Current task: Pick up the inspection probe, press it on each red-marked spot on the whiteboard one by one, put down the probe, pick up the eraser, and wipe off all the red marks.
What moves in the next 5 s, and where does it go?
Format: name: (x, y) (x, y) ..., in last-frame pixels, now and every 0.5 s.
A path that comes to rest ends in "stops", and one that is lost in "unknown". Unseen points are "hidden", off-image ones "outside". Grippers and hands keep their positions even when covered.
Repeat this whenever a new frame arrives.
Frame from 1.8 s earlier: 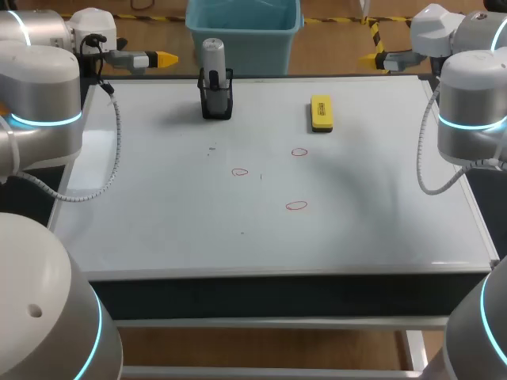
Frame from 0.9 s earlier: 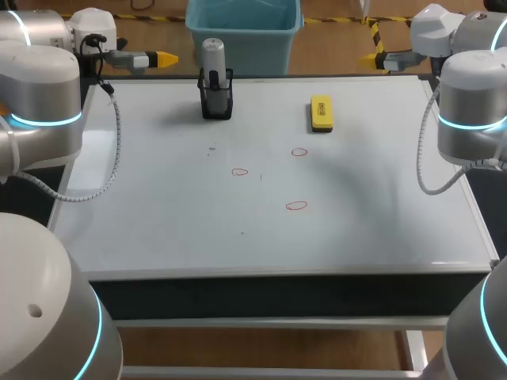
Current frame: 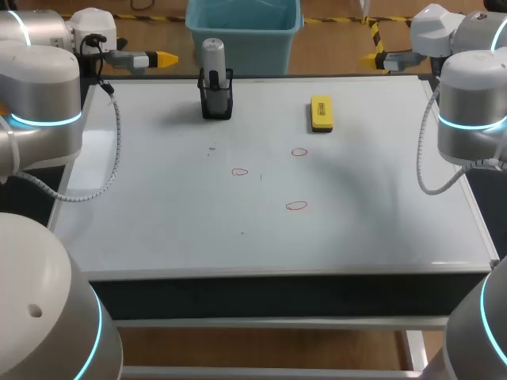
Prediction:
robot's left gripper: (149, 49) (149, 49) (149, 49) (155, 49) (176, 48) (197, 55) (216, 59) (227, 60) (226, 62) (226, 63) (222, 55)

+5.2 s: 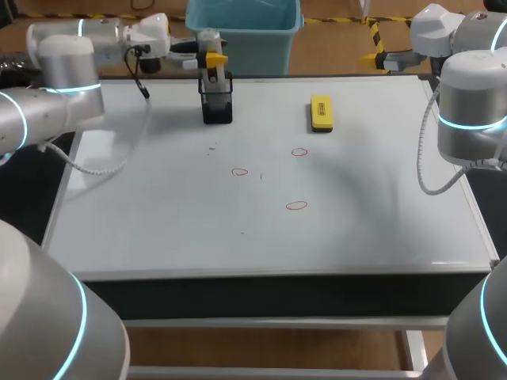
grey cylindrical inspection probe: (212, 70) (210, 47) (187, 49) (165, 51) (152, 67) (151, 75) stops
robot's left gripper: (221, 48) (220, 25) (207, 6) (175, 24) (158, 46) (159, 54) stops
robot's right gripper: (384, 42) (384, 42) (384, 42) (384, 42) (384, 42) (384, 42) (377, 47) (350, 65) (342, 83) (337, 81) (337, 80)

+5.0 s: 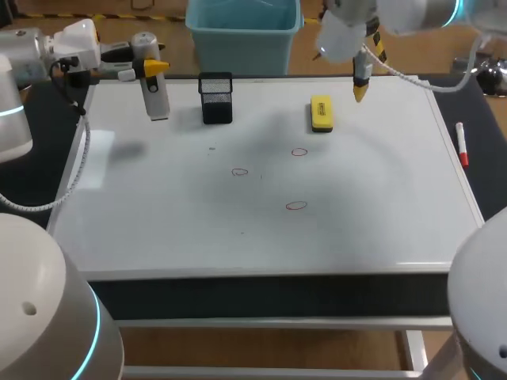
yellow whiteboard eraser: (322, 113) (322, 113) (322, 113) (322, 113) (322, 113) (322, 113) (328, 109) (346, 106) (368, 105) (389, 104) (393, 104)
robot's right gripper: (337, 80) (331, 89) (328, 100) (325, 111) (324, 112) (324, 116) (329, 111) (351, 103) (379, 103) (390, 106) (394, 106)

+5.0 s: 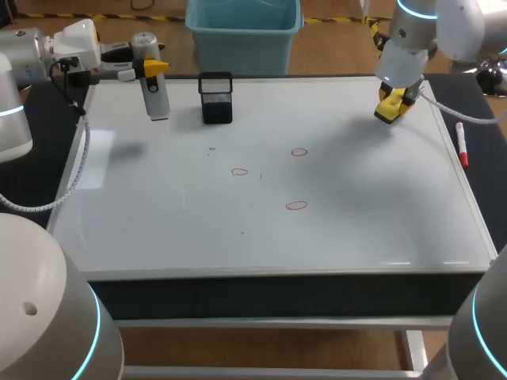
grey cylindrical inspection probe: (151, 76) (151, 76) (161, 78) (174, 80) (187, 83) (210, 103) (225, 121) (231, 130) (235, 134) (238, 136) (240, 136)
robot's left gripper: (159, 54) (159, 54) (159, 54) (162, 54) (194, 59) (223, 86) (238, 99) (240, 112) (246, 115) (250, 118) (251, 120)

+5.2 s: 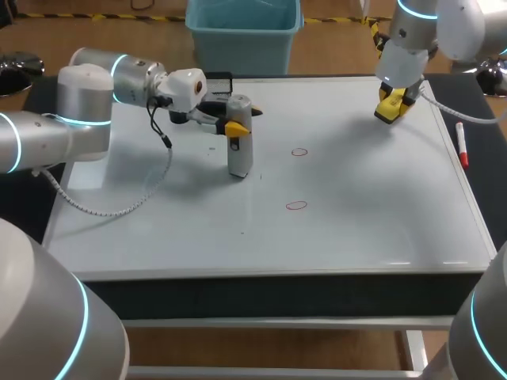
grey cylindrical inspection probe: (239, 136) (236, 127) (204, 105) (169, 92) (149, 90) (144, 90) stops
yellow whiteboard eraser: (393, 104) (393, 104) (393, 104) (393, 104) (386, 105) (368, 107) (348, 110) (315, 117) (283, 124) (260, 130) (235, 154)
robot's left gripper: (251, 119) (247, 109) (213, 85) (175, 73) (155, 69) (149, 70) stops
robot's right gripper: (395, 106) (395, 106) (395, 106) (395, 106) (395, 106) (394, 106) (343, 112) (293, 119) (264, 131) (264, 131) (236, 158)

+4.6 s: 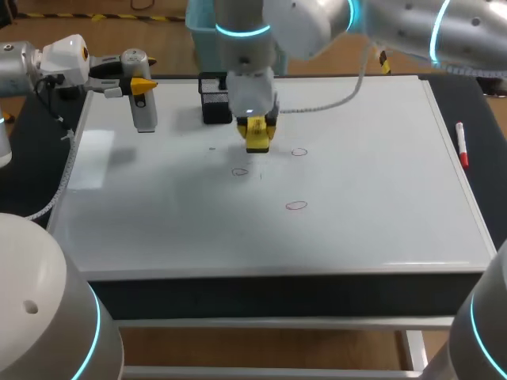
yellow whiteboard eraser: (257, 131) (229, 160) (226, 166) (229, 168) (241, 166) (255, 164) (269, 148) (286, 145) (301, 135) (317, 126) (333, 118)
robot's right gripper: (259, 135) (231, 162) (226, 168) (230, 172) (242, 169) (257, 166) (271, 151) (288, 147) (295, 146) (326, 121) (343, 112)

